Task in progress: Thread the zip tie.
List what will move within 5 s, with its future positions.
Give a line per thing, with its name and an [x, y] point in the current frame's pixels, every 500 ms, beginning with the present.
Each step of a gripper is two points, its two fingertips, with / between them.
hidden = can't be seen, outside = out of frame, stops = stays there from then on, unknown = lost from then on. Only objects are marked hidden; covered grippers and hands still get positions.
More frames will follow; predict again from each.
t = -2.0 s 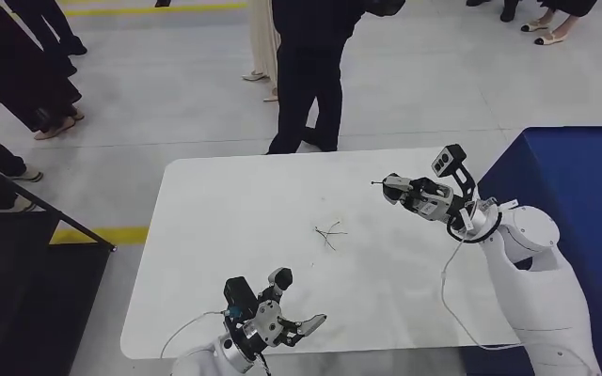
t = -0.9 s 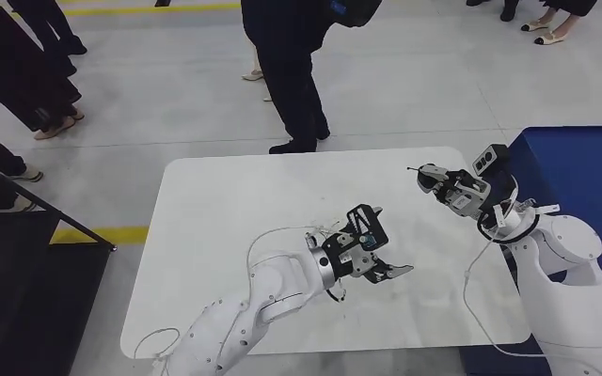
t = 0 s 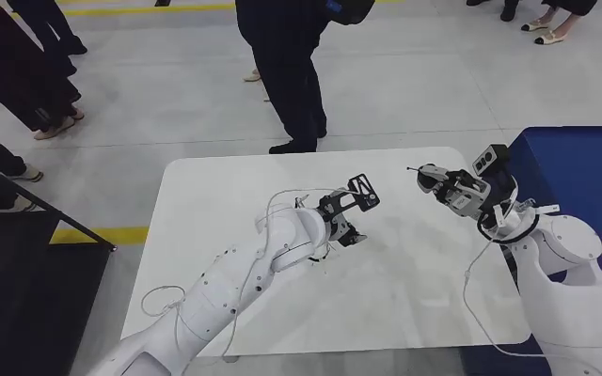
black zip tie: [325, 239] [325, 239] [325, 239] [325, 239] [325, 239] [325, 239] [327, 239] [328, 239] [330, 239] [335, 241] [340, 243]
robot's left gripper: [338, 191]/[367, 242] [328, 207]/[337, 246] [327, 213]/[331, 242] [326, 221]/[331, 240] [332, 221]/[340, 236] [328, 225]/[335, 235] [327, 221]/[335, 231] [331, 228]/[331, 229] [341, 221]/[341, 221] [351, 220]/[352, 221] [346, 232]/[346, 232]

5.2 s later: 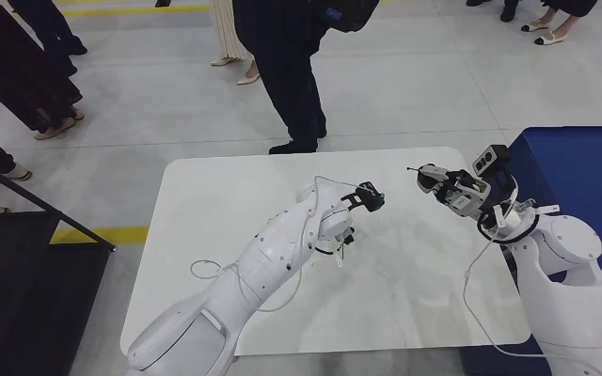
robot's left gripper: [342, 224]/[350, 237] [335, 213]/[345, 228] [325, 203]/[348, 248] [314, 220]/[326, 256] [324, 224]/[330, 248] [328, 229]/[332, 247] [332, 232]/[335, 245] [329, 235]/[331, 244] [327, 234]/[329, 243] [325, 225]/[328, 236] [329, 228]/[332, 240]

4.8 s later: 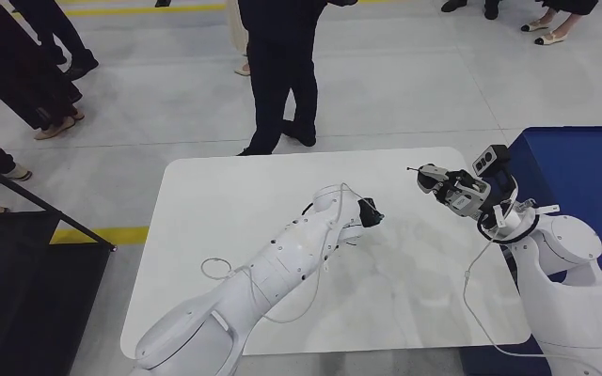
black zip tie: [420, 172] [420, 172] [420, 172] [420, 172] [420, 172] [420, 172] [420, 172] [420, 172] [442, 157] [468, 147] [493, 151]
black zip tie: [342, 242] [346, 242] [352, 250] [358, 258] hidden hidden hidden hidden hidden hidden [382, 206]
robot's left gripper: [326, 228]/[329, 240] [333, 228]/[336, 241] [343, 228]/[347, 242] [352, 256]/[356, 268] [348, 255]/[352, 267] [347, 252]/[351, 262] [351, 257]/[354, 265] [354, 258]/[354, 258] [373, 249]/[373, 250] [376, 242]/[376, 243] [383, 230]/[383, 231]
robot's right gripper: [419, 167]/[418, 168] [419, 167]/[418, 168] [419, 167]/[418, 168] [419, 167]/[418, 168] [419, 167]/[418, 168] [419, 167]/[418, 168] [419, 167]/[418, 168] [419, 167]/[418, 168] [419, 167]/[418, 168] [502, 123]/[502, 124] [491, 137]/[491, 138]

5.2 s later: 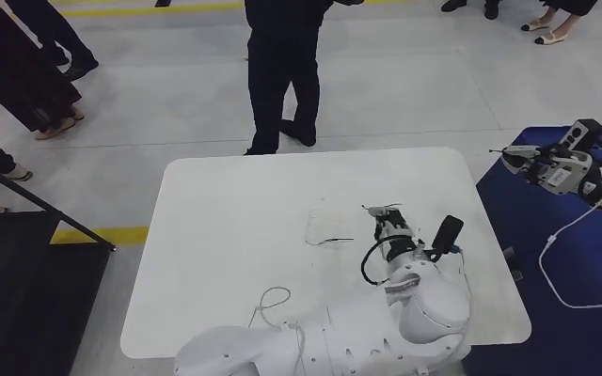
black zip tie: [503, 152] [499, 157] [470, 185] [472, 185] [471, 185] [467, 185] [466, 185] [466, 185] [465, 185] stops
black zip tie: [382, 206] [386, 200] [424, 184] [431, 176] [439, 177] [441, 181] [438, 180] [442, 179] [443, 182] [445, 184] [446, 188]
robot's left gripper: [379, 207]/[379, 207] [383, 200]/[383, 201] [422, 182]/[421, 183] [432, 170]/[431, 170] [435, 172]/[435, 172] [441, 177]/[440, 177] [435, 178]/[434, 178] [441, 176]/[440, 176] [438, 179]/[437, 179] [443, 180]/[442, 181] [445, 181]/[442, 181]
robot's right gripper: [502, 149]/[502, 149] [499, 153]/[498, 153] [467, 182]/[466, 182] [470, 181]/[470, 182] [466, 184]/[466, 184] [462, 183]/[462, 184] stops

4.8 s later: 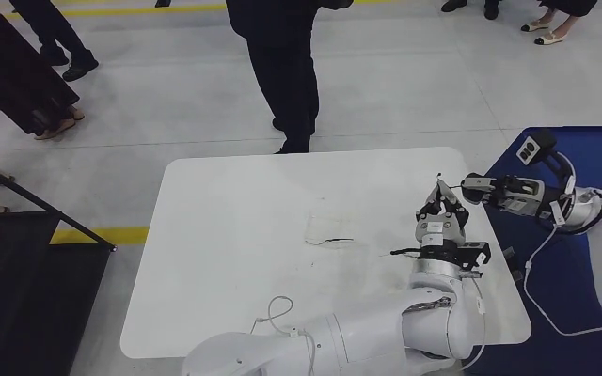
black zip tie: [463, 186] [457, 191] [450, 185] [454, 179] [460, 174] [465, 170] [466, 171] [466, 171] [469, 170] [472, 169] [466, 173]
black zip tie: [447, 185] [447, 197] [442, 193] [443, 188] [446, 184] [448, 180] [449, 180] [450, 180] [456, 181] [461, 182] [457, 186]
robot's left gripper: [445, 181]/[444, 181] [472, 184]/[419, 192] [465, 177]/[407, 203] [439, 160]/[445, 219] [429, 169]/[489, 223] [424, 170]/[480, 213] [449, 182]/[457, 187] [452, 187]/[453, 187] [457, 195]/[457, 196] [433, 181]/[476, 214] [405, 162]/[462, 211]
robot's right gripper: [460, 182]/[460, 183] [455, 188]/[455, 189] [456, 182]/[456, 183] [463, 172]/[463, 173] [464, 166]/[464, 166] [459, 168]/[459, 168] [461, 169]/[460, 169] [460, 169]/[460, 170] [467, 164]/[467, 165] [463, 169]/[462, 169] [464, 169]/[464, 170]

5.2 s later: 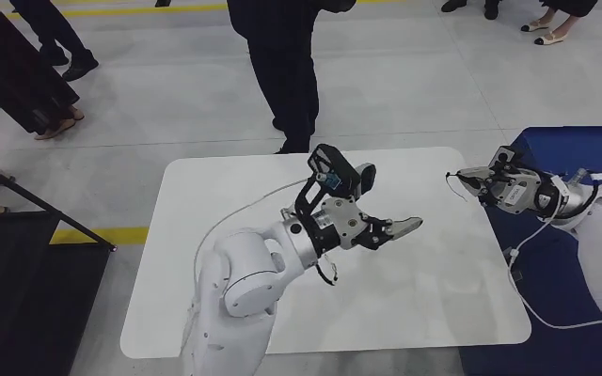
black zip tie: [462, 176] [444, 230] [433, 253] [433, 228] [429, 153] [366, 179] [334, 205] [322, 215] hidden hidden hidden
black zip tie: [452, 189] [438, 250] [427, 274] [421, 244] [419, 166] [359, 189] [329, 211] hidden hidden hidden hidden
robot's left gripper: [372, 169]/[425, 227] [341, 181]/[388, 248] [341, 181]/[388, 248] [341, 181]/[388, 248] [315, 157]/[369, 226] stops
robot's right gripper: [456, 172]/[456, 173] [416, 202]/[415, 203] [440, 258]/[441, 260] [426, 214]/[426, 215] [422, 149]/[421, 150] [338, 185]/[338, 185] [333, 205]/[333, 205] [321, 212]/[321, 212] [319, 212]/[321, 221] [382, 119]/[355, 171] [431, 142]/[388, 187]

